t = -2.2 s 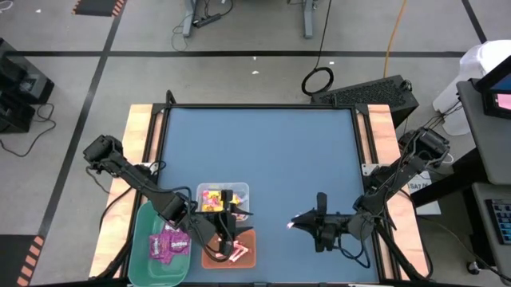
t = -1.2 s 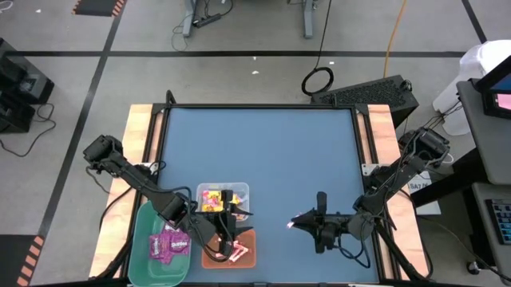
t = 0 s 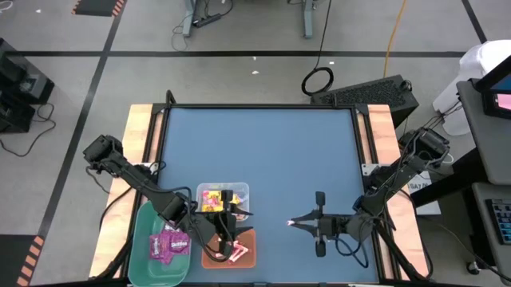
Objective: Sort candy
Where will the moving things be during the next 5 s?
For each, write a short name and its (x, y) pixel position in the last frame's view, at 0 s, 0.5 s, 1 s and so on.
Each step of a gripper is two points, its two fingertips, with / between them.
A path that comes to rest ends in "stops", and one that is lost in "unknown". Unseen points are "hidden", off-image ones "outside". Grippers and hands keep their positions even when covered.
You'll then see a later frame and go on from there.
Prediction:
pink candy roll: (291, 222) (291, 222) (288, 216) (285, 210) (283, 204) (282, 204) (281, 203) (279, 202) (279, 202) (278, 206) (257, 222)
robot's left gripper: (253, 215)/(252, 227) (253, 215)/(252, 227) (253, 215)/(253, 227) (256, 213)/(256, 226) (269, 208)/(270, 220) (281, 200)/(282, 213) (284, 204)/(284, 216) (284, 203)/(285, 211) (285, 205)/(285, 208) (283, 207)/(283, 210) (261, 225)/(261, 228)
robot's right gripper: (292, 223)/(292, 221) (292, 223)/(292, 220) (288, 215)/(288, 213) (283, 202)/(284, 199) (283, 206)/(283, 204) (282, 206)/(282, 203) (281, 205)/(281, 202) (280, 202)/(280, 200) (280, 203)/(280, 199) (282, 207)/(284, 193) (288, 222)/(289, 204)

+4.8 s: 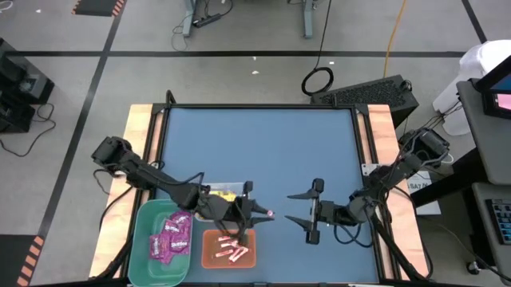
pink candy roll: (270, 214) (238, 234) (232, 238) (233, 238) (239, 242) stops
robot's left gripper: (275, 215)/(274, 218) (240, 245)/(239, 249) (228, 243)/(228, 246) (227, 246)/(226, 249) (227, 244)/(226, 251) (228, 244)/(226, 252) (241, 197)/(240, 206) (260, 160)/(260, 164) (258, 164)/(258, 164) (244, 159)/(244, 159) (234, 162)/(234, 163)
robot's right gripper: (285, 215)/(287, 197) (290, 227)/(290, 209) (290, 227)/(290, 209) (289, 227)/(290, 209) (289, 227)/(290, 209) (288, 224)/(289, 207) (291, 202)/(292, 192) (303, 175)/(303, 175) (303, 168)/(303, 168) (305, 168)/(305, 168) (306, 171)/(306, 171)

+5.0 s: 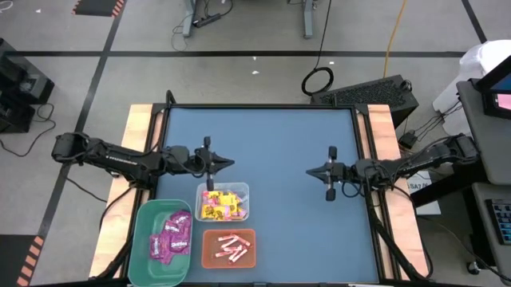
robot's left gripper: (234, 162)/(234, 163) (225, 162)/(226, 163) (215, 160)/(215, 160) (213, 162)/(213, 162) (211, 162)/(211, 162) (211, 161)/(211, 161) (211, 161)/(211, 162) (211, 162)/(211, 162) (209, 164)/(209, 164) (205, 163)/(205, 163) (200, 161)/(200, 162)
robot's right gripper: (306, 171)/(306, 171) (307, 172)/(307, 172) (307, 171)/(307, 171) (310, 174)/(310, 174) (318, 172)/(318, 172) (322, 173)/(322, 173) (320, 170)/(320, 170) stops

